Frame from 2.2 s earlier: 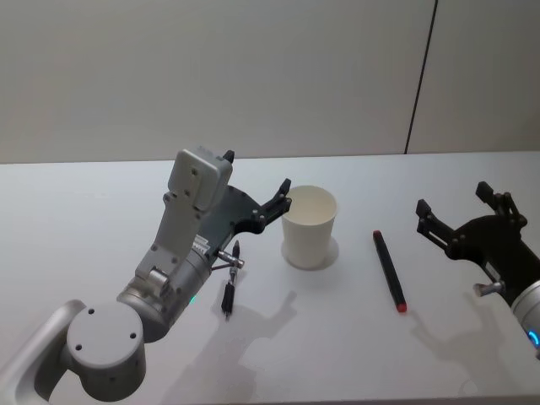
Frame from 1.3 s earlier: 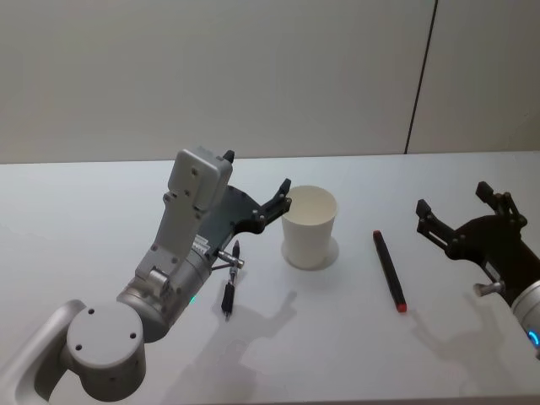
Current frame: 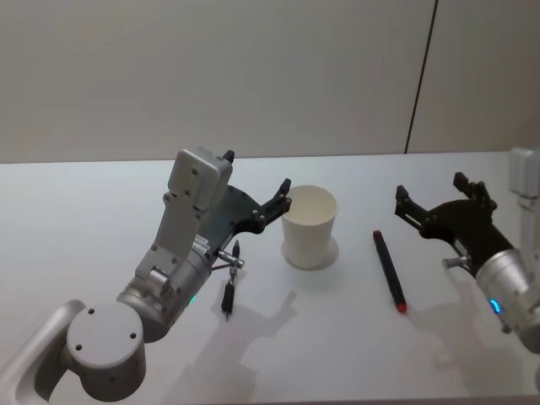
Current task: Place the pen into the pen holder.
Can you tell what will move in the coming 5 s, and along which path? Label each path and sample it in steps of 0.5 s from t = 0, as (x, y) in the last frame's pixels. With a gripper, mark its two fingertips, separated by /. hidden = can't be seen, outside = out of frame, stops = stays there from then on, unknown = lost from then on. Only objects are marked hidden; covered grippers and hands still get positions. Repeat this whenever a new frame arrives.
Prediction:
black marker with red ends: (389, 271) (389, 271) (389, 271) (389, 271) (389, 271) (389, 271) (388, 271) (384, 265) (383, 235) (382, 206) (367, 184)
robot's right gripper: (398, 192)/(453, 178) (380, 203)/(432, 194) (374, 219)/(425, 212) (368, 236)/(417, 229) (370, 251)/(419, 244) (368, 259)/(408, 254) (371, 263)/(390, 260) (377, 263)/(386, 262) (379, 240)/(388, 239) (376, 204)/(385, 202) (361, 167)/(371, 164)

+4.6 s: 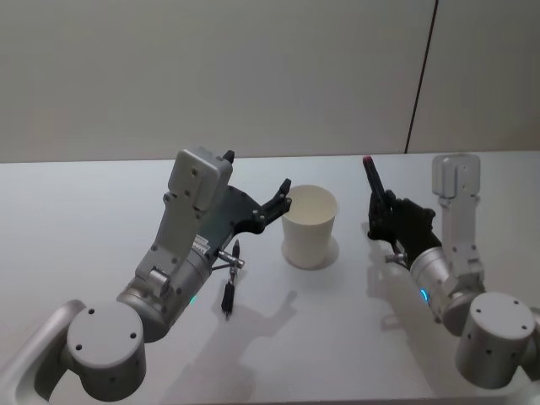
black marker with red ends: (382, 200) (364, 180) (345, 160) (326, 145) (305, 149) (305, 184) (307, 201) stops
robot's right gripper: (373, 196)/(383, 194) (357, 161)/(367, 158) (333, 143)/(343, 139) (315, 146)/(324, 141) (293, 149)/(301, 144) (278, 153)/(297, 142) (268, 158)/(307, 135) (267, 154)/(311, 128) (273, 137)/(318, 115) (286, 126)/(334, 105) (320, 127)/(371, 110)

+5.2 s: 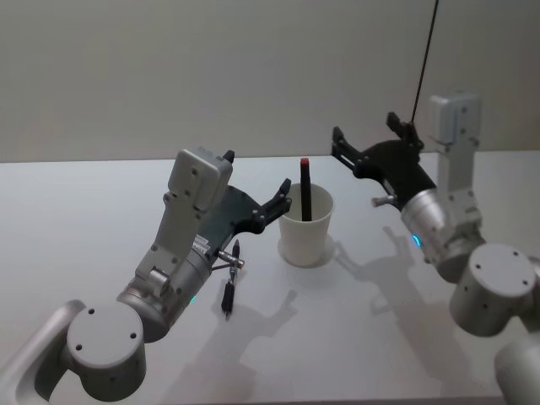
black and silver ballpoint pen: (231, 279) (231, 279) (231, 279) (231, 279) (231, 279) (231, 279) (231, 279) (231, 280) (229, 281) (226, 281) (218, 275)
robot's left gripper: (229, 157)/(283, 184) (229, 157)/(283, 184) (228, 160)/(282, 187) (211, 182)/(264, 201) (197, 213)/(248, 225) (191, 241)/(240, 251) (196, 261)/(242, 272) (203, 277)/(236, 286) (208, 288)/(228, 294) (207, 292)/(223, 297) (206, 283)/(214, 286)
robot's right gripper: (336, 133)/(388, 118) (373, 149)/(427, 139) (387, 157)/(443, 149) (392, 160)/(447, 152) stops

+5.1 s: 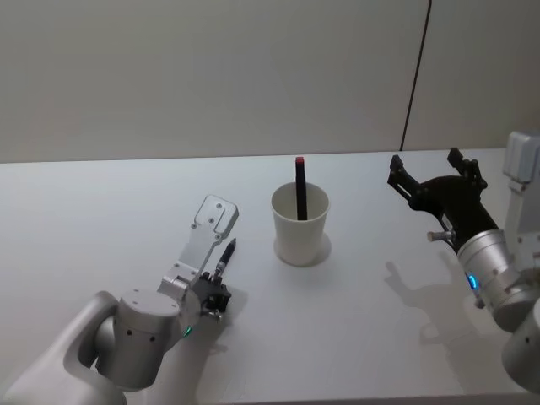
black and silver ballpoint pen: (216, 274) (211, 236) (206, 198) (208, 159) (235, 124) (265, 111) (290, 111) (300, 113) stops
robot's left gripper: (204, 281)/(212, 285) (201, 251)/(209, 255) (194, 209)/(203, 212) (196, 166)/(206, 170) (218, 136)/(228, 141) (249, 124)/(259, 130) (275, 125)/(284, 132) (282, 126)/(291, 135) stops
robot's right gripper: (394, 161)/(449, 153) (394, 161)/(449, 153) (394, 161)/(449, 153) (394, 161)/(449, 153) (394, 161)/(449, 153) (386, 160)/(440, 151) (361, 156)/(413, 141) (336, 138)/(385, 119) (332, 119)/(378, 98) (342, 107)/(385, 88) (329, 96)/(368, 83)

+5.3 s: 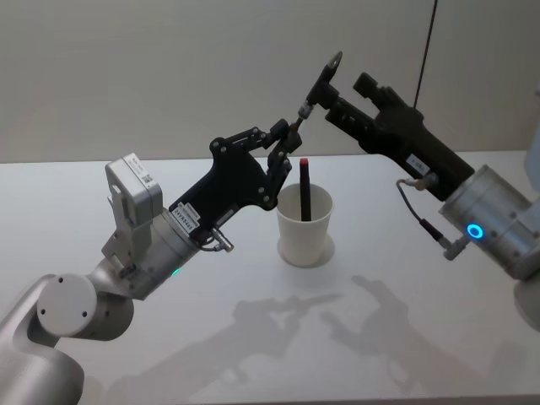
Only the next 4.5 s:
black and silver ballpoint pen: (303, 114) (302, 112) (301, 111) (302, 107) (311, 101) (328, 98) (334, 112) (325, 143) (307, 188) (293, 208)
robot's left gripper: (284, 127)/(293, 136) (285, 127)/(293, 136) (284, 127)/(293, 136) (276, 114)/(307, 145) (267, 107)/(315, 154) stops
robot's right gripper: (318, 91)/(357, 81) (311, 83)/(332, 77) (313, 79)/(318, 77) (314, 72)/(319, 71) (321, 66)/(327, 65) (338, 65)/(345, 63) (342, 82)/(349, 80) (331, 99)/(338, 96) (311, 122)/(322, 118) (293, 137)/(325, 124)

